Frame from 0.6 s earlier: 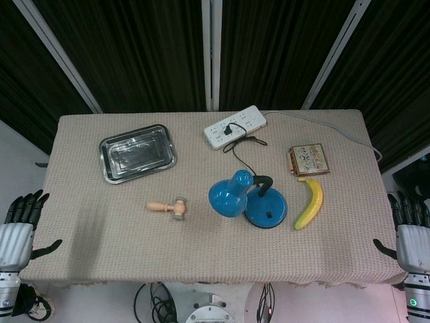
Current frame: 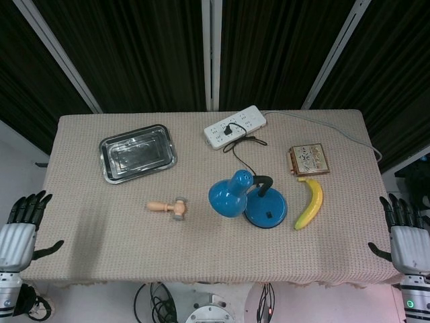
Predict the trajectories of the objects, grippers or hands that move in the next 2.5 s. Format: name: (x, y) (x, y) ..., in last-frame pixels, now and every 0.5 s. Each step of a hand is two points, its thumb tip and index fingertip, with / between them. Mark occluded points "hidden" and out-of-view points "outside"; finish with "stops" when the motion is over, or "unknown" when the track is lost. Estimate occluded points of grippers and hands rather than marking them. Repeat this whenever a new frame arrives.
right robot hand: (369, 244)/(380, 197) (339, 248)/(338, 202) (297, 255)/(283, 214) (289, 250)/(272, 214) (286, 251)/(268, 214) (287, 254)/(268, 215)

